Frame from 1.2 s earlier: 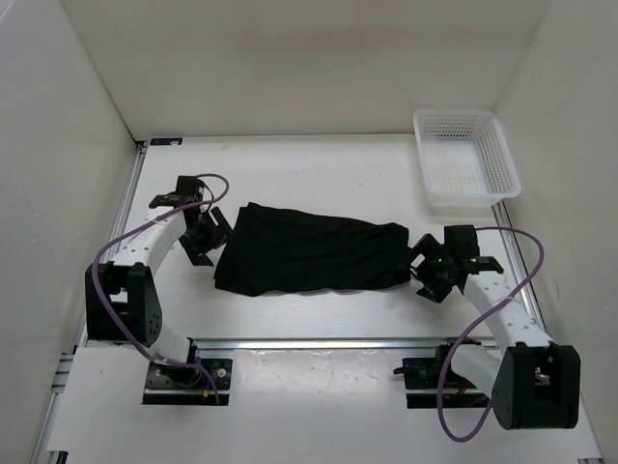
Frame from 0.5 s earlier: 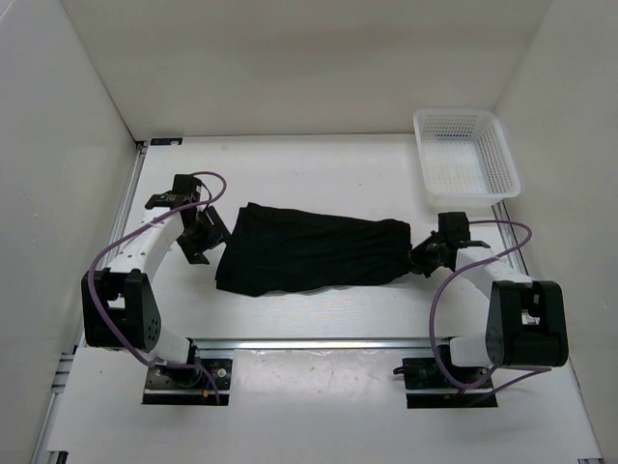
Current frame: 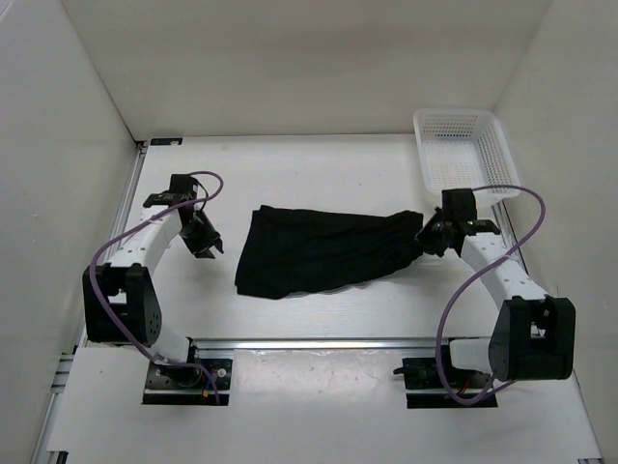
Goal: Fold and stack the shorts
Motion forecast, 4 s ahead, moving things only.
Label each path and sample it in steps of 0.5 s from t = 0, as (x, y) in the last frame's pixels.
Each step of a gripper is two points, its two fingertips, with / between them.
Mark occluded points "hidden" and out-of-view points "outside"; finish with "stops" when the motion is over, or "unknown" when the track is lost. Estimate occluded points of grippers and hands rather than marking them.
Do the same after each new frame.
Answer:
black shorts: (322, 250) (307, 248) (286, 253) (275, 255) (278, 252) (277, 252) (261, 255) stops
robot's left gripper: (214, 256)/(222, 251) (234, 262)/(234, 262) (237, 261)/(237, 261) (205, 259)/(223, 243) (231, 244)/(259, 233) (251, 246)/(252, 245) (219, 252)/(237, 245) (196, 235)/(220, 222) (186, 245)/(217, 230)
robot's right gripper: (413, 243)/(414, 244) (369, 213)/(371, 214) (287, 223)/(289, 222) (243, 242)/(269, 233) (339, 238)/(363, 241) (353, 237)/(377, 242) (356, 240)/(382, 246) (354, 246)/(381, 250) (358, 240)/(389, 242)

